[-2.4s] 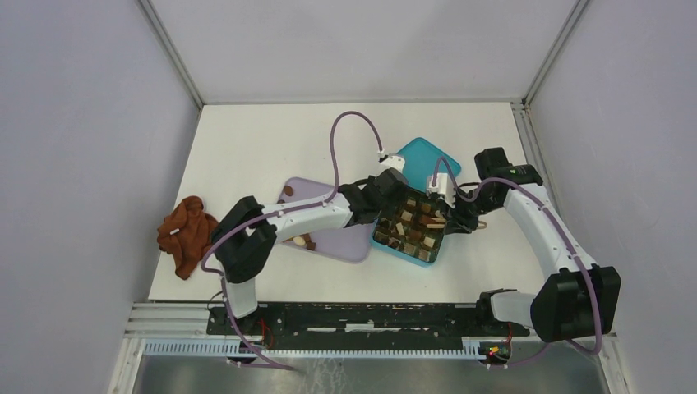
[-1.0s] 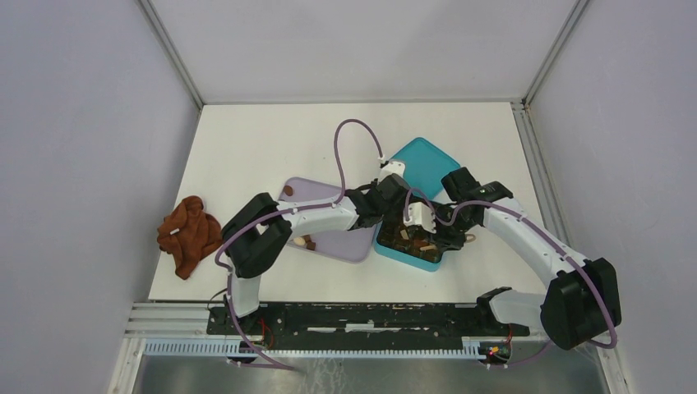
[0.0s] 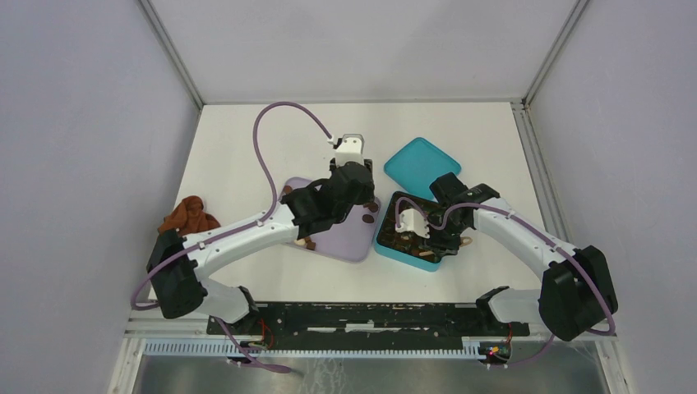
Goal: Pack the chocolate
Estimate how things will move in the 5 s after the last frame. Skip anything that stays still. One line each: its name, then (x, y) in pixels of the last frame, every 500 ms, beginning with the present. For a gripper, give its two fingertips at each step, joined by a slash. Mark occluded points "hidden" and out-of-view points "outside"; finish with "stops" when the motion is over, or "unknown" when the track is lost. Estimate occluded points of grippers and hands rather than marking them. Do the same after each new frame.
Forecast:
wooden tongs: (445, 242) (410, 225) (375, 209) (357, 218) (339, 228) (327, 234) (324, 236) stops
robot's left gripper: (356, 180)/(371, 181) (336, 179)/(354, 179) (287, 189)/(312, 183) (262, 192)/(285, 181) (255, 193)/(277, 180) stops
robot's right gripper: (437, 255)/(436, 245) (425, 237)/(425, 229) (366, 220)/(365, 211) (337, 240)/(335, 231) (332, 243)/(329, 233) (335, 248)/(332, 237) (331, 246)/(328, 235) (331, 244)/(330, 233) (331, 242)/(330, 231) (330, 247)/(328, 236) (326, 246)/(325, 235)

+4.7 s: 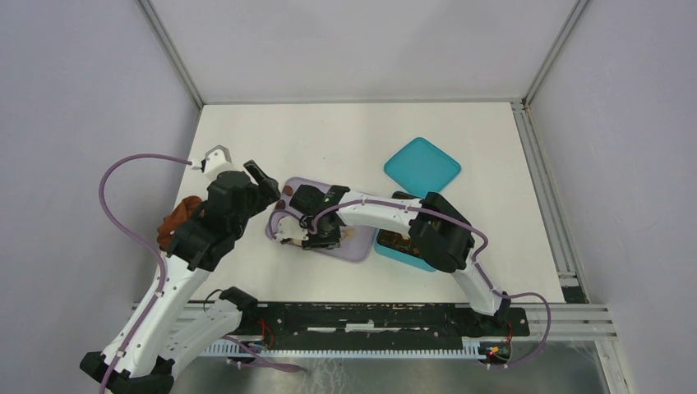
wooden tongs: (322, 237) (317, 234) (322, 233) (328, 232) (319, 233) (317, 234) (315, 235) (316, 235) (318, 237) (321, 236) (335, 227)
robot's left gripper: (252, 194)/(274, 181) (252, 194)/(274, 181) (253, 195)/(274, 182) (253, 195)/(274, 182) (252, 195)/(274, 182) (252, 197)/(274, 184) (252, 197)/(274, 184) (250, 197)/(272, 184) (246, 197)/(268, 183) (243, 197)/(265, 183) (236, 189)/(258, 175)

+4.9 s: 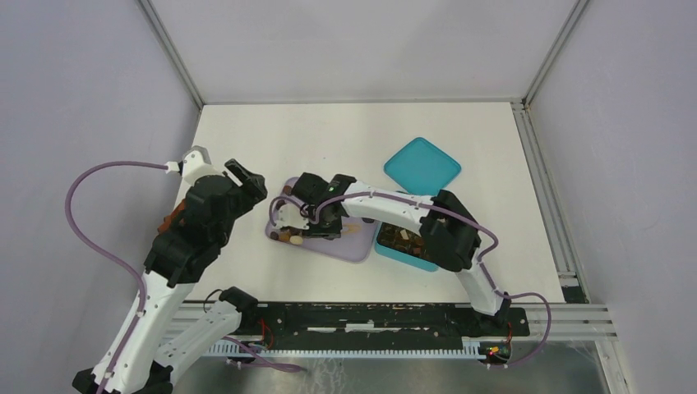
wooden tongs: (330, 230) (370, 212) (445, 238) (463, 250) (461, 247) (458, 234) (470, 202) (482, 215) (486, 215) stops
robot's left gripper: (239, 191)/(260, 177) (234, 184)/(254, 169) (259, 180)/(278, 166) (264, 180)/(283, 167) (264, 183)/(283, 170) (271, 183)/(290, 170) (293, 186)/(312, 175) (300, 188)/(318, 178) stops
robot's right gripper: (330, 237)/(329, 229) (363, 217)/(364, 208) (437, 244)/(438, 235) (455, 259)/(455, 250) (454, 262)/(454, 249) (443, 243)/(444, 233) (463, 194)/(469, 189) (472, 211)/(480, 211) (477, 211)/(485, 211) (481, 211)/(490, 211) (481, 212)/(491, 213)

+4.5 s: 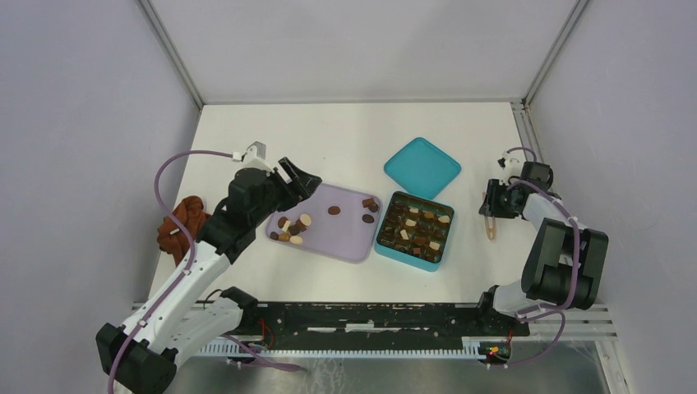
teal chocolate box: (414, 231) (414, 231) (414, 231) (414, 231) (414, 231) (414, 231) (414, 231) (414, 231) (408, 230) (402, 230) (399, 226)
robot's left gripper: (301, 189)/(319, 179) (300, 189)/(318, 179) (299, 189)/(317, 178) (299, 189)/(318, 179) (310, 188)/(328, 180) (358, 202)/(375, 203) (377, 202)/(392, 205) (383, 209)/(391, 211) (387, 213)/(389, 214) (385, 213)/(385, 213) (366, 205)/(366, 205)
robot's right gripper: (481, 211)/(490, 211) (481, 212)/(491, 213) (479, 213)/(491, 215) (477, 212)/(493, 214) (482, 209)/(501, 210) (491, 154)/(520, 137) (456, 192)/(473, 176) (454, 194)/(471, 179) (453, 196)/(470, 181) (452, 197)/(468, 182) (453, 190)/(470, 175)

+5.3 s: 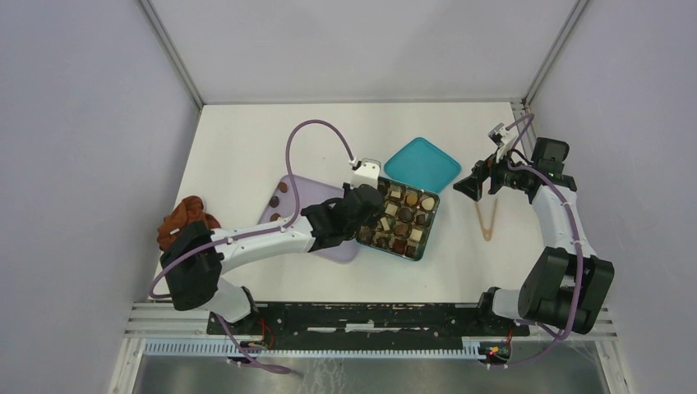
teal chocolate box: (399, 219) (391, 212) (397, 211) (397, 219) (405, 236) stops
robot's left gripper: (367, 199)/(367, 199) (358, 194)/(358, 194) (363, 190)/(363, 190) (365, 195)/(365, 195) (375, 217)/(375, 217) (373, 224)/(373, 224) (365, 217)/(380, 217) (339, 192)/(363, 190) (328, 194)/(352, 191) (326, 194)/(351, 191) (320, 187)/(346, 189)
robot's right gripper: (454, 185)/(471, 170) (454, 185)/(471, 170) (453, 186)/(469, 171) (452, 187)/(468, 173) (453, 191)/(469, 177) (449, 195)/(465, 180) (423, 188)/(437, 169) (401, 180)/(407, 172) (400, 186)/(404, 181) (402, 184)/(402, 184) (401, 166)/(401, 166)

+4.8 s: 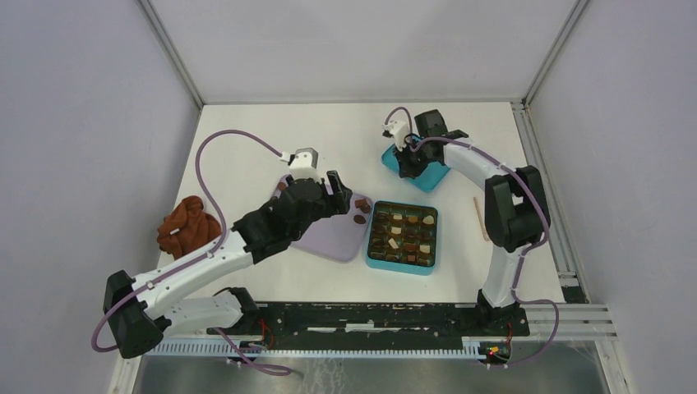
teal lid: (417, 163) (401, 156) (393, 160) (387, 168) (381, 178) (380, 183) (378, 177) (377, 171) (387, 179) (391, 180) (394, 180)
robot's left gripper: (324, 192)/(349, 190) (314, 174)/(344, 187) (324, 161)/(346, 188) (341, 156)/(353, 187) (349, 160)/(354, 186) (351, 180)/(352, 183) (350, 176)/(351, 179) (357, 178)/(358, 179) (368, 185)/(369, 186) (370, 187)/(371, 188) (374, 184)/(375, 185)
robot's right gripper: (401, 174)/(401, 174) (395, 164)/(395, 164) (392, 176)/(392, 176) (386, 186)/(386, 186) (380, 193)/(380, 193) (379, 193)/(379, 193) (393, 164)/(393, 137) (417, 160)/(419, 125) (416, 176)/(422, 148) (413, 187)/(421, 167) (410, 188)/(413, 178)

